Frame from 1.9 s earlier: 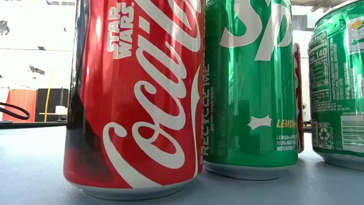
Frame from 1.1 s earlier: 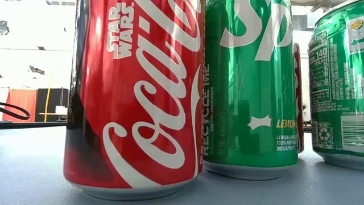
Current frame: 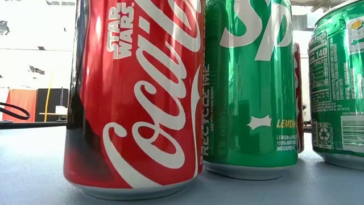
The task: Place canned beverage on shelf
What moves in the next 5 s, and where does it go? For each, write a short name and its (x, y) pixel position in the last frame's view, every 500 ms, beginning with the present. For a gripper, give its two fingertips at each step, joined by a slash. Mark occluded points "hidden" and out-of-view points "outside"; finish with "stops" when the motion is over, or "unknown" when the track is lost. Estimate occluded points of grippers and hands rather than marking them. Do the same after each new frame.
green Sprite can: (248, 81) (248, 81) (248, 81) (248, 81) (248, 81) (248, 81) (248, 81) (248, 81) (248, 81) (243, 82) (230, 85)

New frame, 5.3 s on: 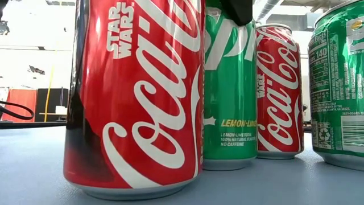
green Sprite can: (222, 85) (216, 77) (229, 41) (235, 8) (213, 8) (214, 27) hidden hidden hidden hidden hidden
red Coca-Cola can: (136, 88) (117, 89) (113, 89) stops
black robot gripper: (245, 24)/(208, 26) (228, 7)/(205, 11) outside outside outside (212, 13)/(207, 16) (211, 36)/(206, 38) (211, 58)/(205, 59) (207, 68)/(201, 69) (207, 69)/(200, 69) (213, 56)/(207, 56)

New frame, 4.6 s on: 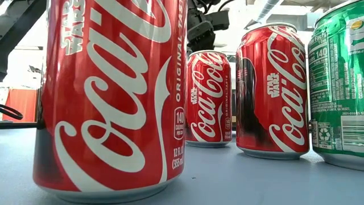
black robot gripper: (207, 68)/(200, 68) (214, 54)/(208, 52) (225, 38)/(219, 34) (209, 65)/(202, 65) (208, 68)/(210, 67) (207, 69)/(213, 67) (218, 5)/(237, 2) outside (282, 8)/(318, 0) (339, 17)/(318, 17) (355, 31)/(313, 48)

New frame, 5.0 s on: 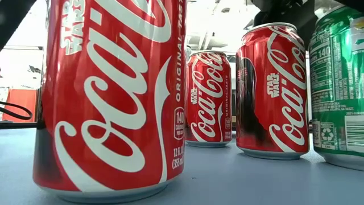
green Sprite can: (351, 85) (359, 49) (361, 9) hidden hidden (33, 46) (33, 60) (32, 75) (32, 90) stops
black robot gripper: (355, 31)/(313, 48) outside outside outside outside outside outside outside outside outside (63, 28)/(39, 35)

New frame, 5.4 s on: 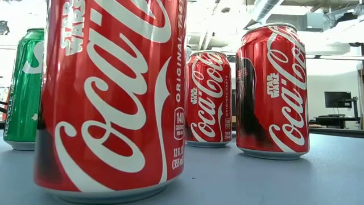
green Sprite can: (32, 90) (32, 90) (32, 90) (31, 89) (31, 89) (30, 89) hidden (184, 16) (204, 20) (218, 43) hidden
black robot gripper: outside (77, 20)/(52, 24) (73, 25)/(49, 29) (70, 29)/(46, 35) (67, 31)/(44, 36) (65, 31)/(44, 35) outside outside (199, 1)/(195, 3) (208, 22)/(205, 23) (209, 41)/(211, 41)

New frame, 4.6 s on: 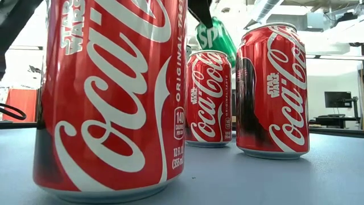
black robot gripper: (210, 27)/(208, 28) (209, 44)/(212, 44) (208, 61)/(215, 60) (205, 66)/(213, 64) (203, 67)/(214, 66) (202, 67)/(215, 66) (202, 67)/(216, 66) (203, 67)/(216, 66) (203, 66)/(216, 65) (210, 58)/(219, 56) outside

